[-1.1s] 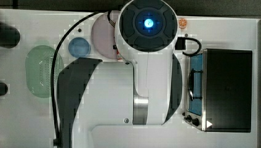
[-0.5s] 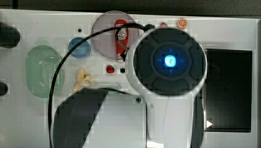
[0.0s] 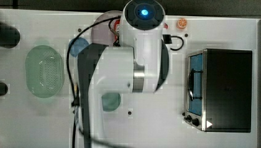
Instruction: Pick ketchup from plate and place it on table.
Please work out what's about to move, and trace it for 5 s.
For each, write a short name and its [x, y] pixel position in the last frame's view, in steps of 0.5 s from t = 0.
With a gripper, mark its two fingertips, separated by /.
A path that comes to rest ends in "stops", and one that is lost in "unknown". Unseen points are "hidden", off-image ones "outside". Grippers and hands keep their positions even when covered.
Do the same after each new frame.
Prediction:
gripper: [142, 67]/[123, 54] [138, 65]/[120, 59] [137, 53]/[119, 49] [134, 42]/[117, 39] [130, 41]/[114, 39] [128, 40]/[116, 39] [130, 40]/[118, 38] [135, 41]/[121, 38] [156, 45]/[139, 39] [158, 79]/[144, 73] [148, 94]/[136, 90]

